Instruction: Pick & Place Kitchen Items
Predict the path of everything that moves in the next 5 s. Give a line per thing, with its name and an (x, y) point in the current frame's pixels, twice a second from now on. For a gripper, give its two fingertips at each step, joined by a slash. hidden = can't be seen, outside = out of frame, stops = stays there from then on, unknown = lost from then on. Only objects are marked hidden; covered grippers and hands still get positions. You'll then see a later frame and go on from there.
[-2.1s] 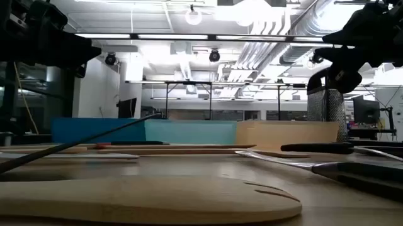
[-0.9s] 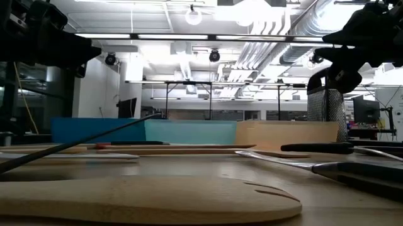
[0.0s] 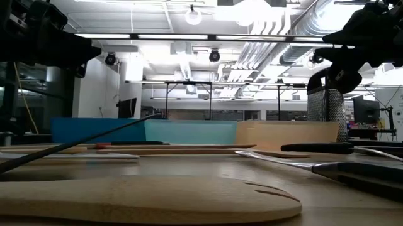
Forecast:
robot's right gripper: (323, 44)/(317, 54) (323, 44)/(317, 54) (323, 44)/(317, 54) (322, 44)/(319, 57) (341, 63)/(341, 72) (376, 102)/(376, 102) (402, 128)/(402, 128) (395, 137)/(395, 137) (379, 136)/(384, 138) (374, 144)/(378, 143) (374, 150)/(379, 149)

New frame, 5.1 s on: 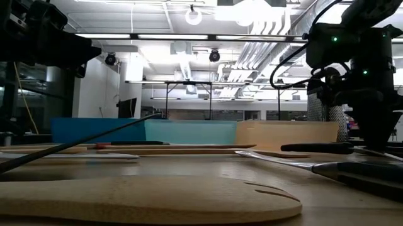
black-handled knife: (361, 145) (362, 145) (362, 145) (363, 145) (353, 127) (327, 99) (298, 79) (295, 94) (295, 111) hidden hidden
robot's right gripper: (374, 152)/(379, 150) (372, 155)/(378, 153) (374, 155)/(377, 154) (375, 154)/(378, 153) (370, 133)/(373, 134) (321, 100)/(323, 102) (294, 79)/(295, 81) (294, 96)/(294, 95) (295, 113)/(295, 112) (295, 127)/(295, 125) (295, 131)/(295, 129)

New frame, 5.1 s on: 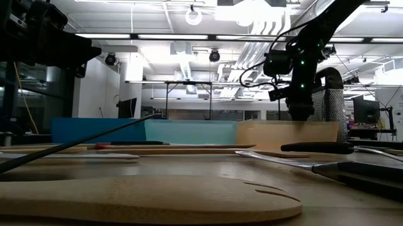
robot's right gripper: (295, 131)/(295, 129) (291, 126)/(293, 123) (293, 115)/(301, 116) (327, 117)/(335, 117) (363, 124)/(371, 122) (389, 134)/(401, 131) (396, 145)/outside (398, 157)/outside (398, 160)/outside (400, 160)/outside (391, 154)/(395, 153)

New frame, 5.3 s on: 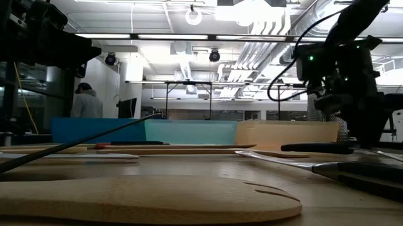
wooden-handled spatula: (377, 149) (361, 131) (326, 97) (288, 68) (248, 64) (223, 72) (219, 76) (219, 75) (214, 72) (206, 66) (199, 60)
robot's left gripper: (99, 52)/(90, 43) (99, 52)/(90, 43) (99, 52)/(90, 43) (99, 52)/(90, 43) (99, 52)/(90, 43) (99, 52)/(90, 43) (99, 52)/(90, 43) (100, 52)/(92, 43) (102, 50)/(95, 37) (116, 36)/(115, 25) (161, 46)/(166, 33)
robot's right gripper: (371, 147)/(374, 147) (339, 125)/(342, 126) (299, 82)/(301, 83) (272, 54)/(273, 56) (234, 51)/(235, 52) (208, 57)/(210, 58) (210, 63)/(211, 65) (208, 62)/(209, 63) (206, 60)/(207, 62) (198, 52)/(199, 54) (194, 47)/(195, 49)

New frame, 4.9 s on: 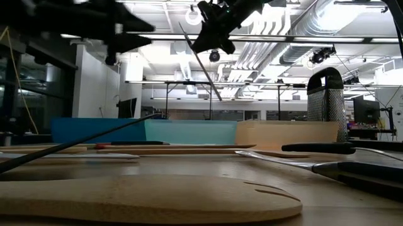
wooden-handled spatula: (200, 62) (197, 47) (191, 38) (190, 36) (183, 42) (146, 64) (119, 84) (114, 99) (111, 110) hidden hidden
robot's left gripper: (155, 41)/(158, 29) (185, 54)/(191, 40) (197, 44)/(201, 29) (199, 43)/(200, 40) (191, 54)/(192, 51) (136, 80)/(139, 80) (111, 95)/(113, 96) (101, 112)/(102, 114) (96, 121)/(97, 122) (93, 124)/(94, 125) (95, 118)/(95, 119)
robot's right gripper: (194, 48)/(195, 49) (193, 32)/(193, 34) (187, 17)/(188, 19) (188, 18)/(188, 20) (191, 23)/(196, 33) (204, 37)/(211, 45) (204, 37)/(211, 45) (204, 38)/(212, 46) (204, 38)/(212, 46) (205, 38)/(213, 47) (208, 43)/(217, 50)

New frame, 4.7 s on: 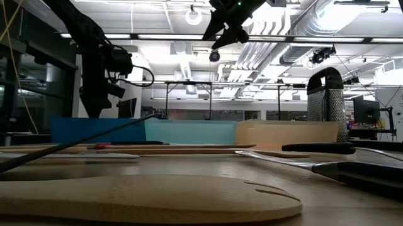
robot's left gripper: (93, 124)/(94, 125) (99, 111)/(99, 111) (91, 100)/(92, 99) (94, 83)/(96, 82) (88, 93)/(89, 92) (83, 100)/(85, 99) (81, 116)/(87, 113) (75, 136)/(79, 136) (70, 148)/(72, 152) (69, 151)/(70, 152) (65, 151)/(65, 152)
robot's right gripper: (205, 39)/(213, 47) (210, 45)/(219, 52) (219, 52)/(227, 58) (212, 41)/(218, 52) (227, 35)/(231, 48) (248, 32)/(250, 45) (261, 35)/(263, 48) (262, 35)/(263, 49) stops

